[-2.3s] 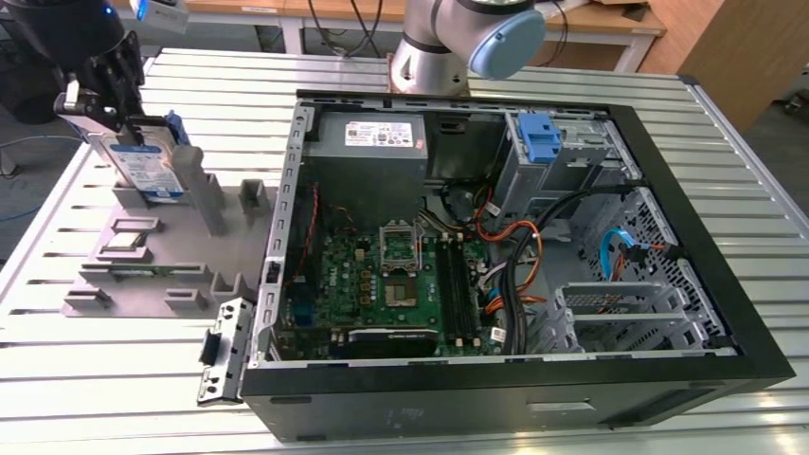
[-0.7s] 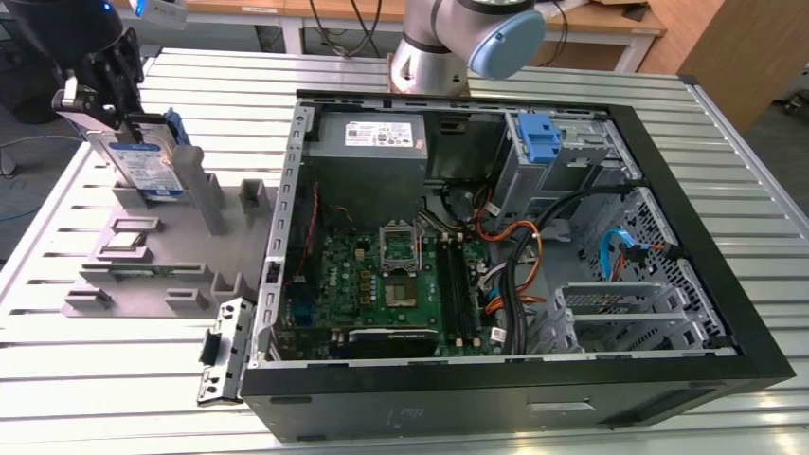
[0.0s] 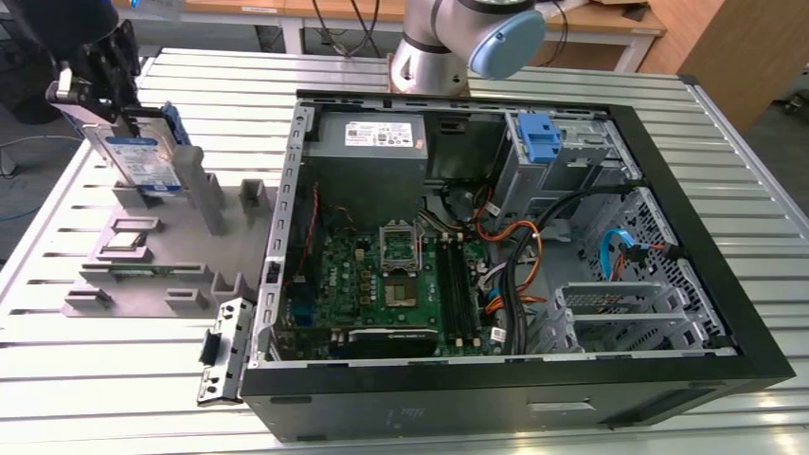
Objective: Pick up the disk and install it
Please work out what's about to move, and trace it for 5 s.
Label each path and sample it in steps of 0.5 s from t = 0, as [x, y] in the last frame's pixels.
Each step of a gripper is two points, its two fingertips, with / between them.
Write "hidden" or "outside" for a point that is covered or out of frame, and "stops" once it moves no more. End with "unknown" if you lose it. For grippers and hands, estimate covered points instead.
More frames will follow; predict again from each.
hard disk in blue caddy: [139, 154] [132, 139] [124, 124] [118, 112] [111, 99] [105, 86] [100, 76] [99, 72] [98, 71] [95, 63] [94, 61]
gripper: [135, 138]/[128, 153] [127, 125]/[120, 141] [118, 110]/[110, 126] [108, 93]/[99, 109] [100, 80]/[91, 96] [91, 65]/[81, 81] [82, 51]/[72, 67] [81, 49]/[71, 64] [80, 48]/[70, 63] [75, 40]/[65, 55] [73, 35]/[62, 51]

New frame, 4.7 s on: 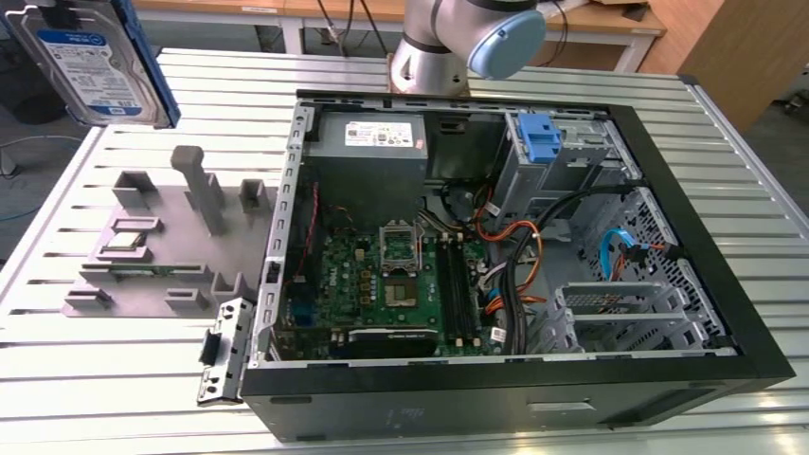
hard disk in blue caddy: [94, 61] [94, 61] [96, 61] [100, 61] [102, 58] [100, 51] [98, 44] [93, 32] [88, 19] [82, 8] [84, 8]
gripper: [73, 36]/[62, 52] [72, 34]/[61, 50] [75, 34]/[64, 50] [79, 34]/[68, 50] [84, 34]/[74, 50] [84, 33]/[73, 49] [78, 22]/[67, 38] [68, 5]/[56, 20] outside/[43, 0] outside outside

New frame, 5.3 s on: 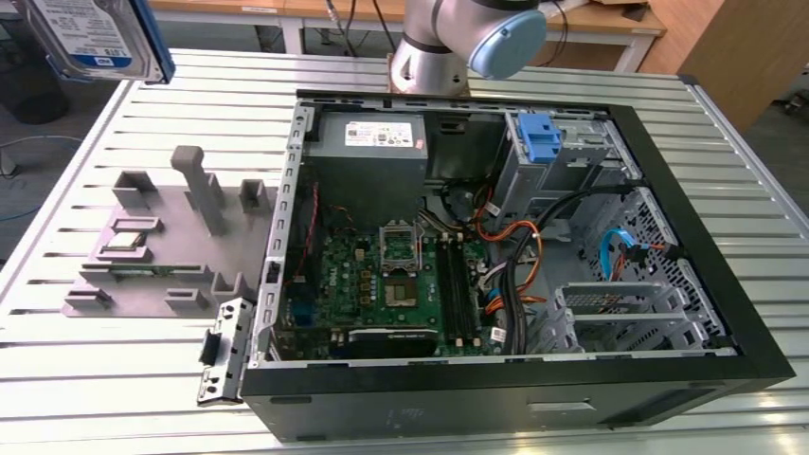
hard disk in blue caddy: [85, 8] [94, 8] [103, 8] [113, 8] [122, 9] [128, 10] [133, 10] [137, 10] [140, 10] [144, 10] [148, 11]

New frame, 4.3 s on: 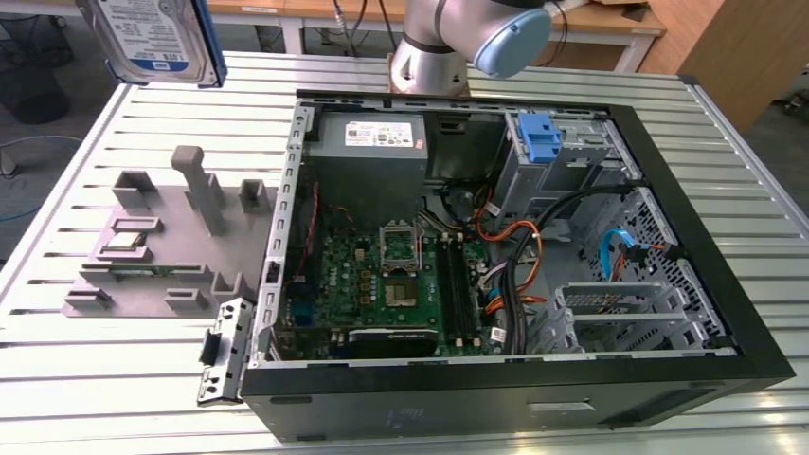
hard disk in blue caddy: [143, 10] [146, 10] [150, 11] [153, 11] [157, 11] [162, 13] [167, 14] [172, 15] [177, 16] [180, 20] [183, 23]

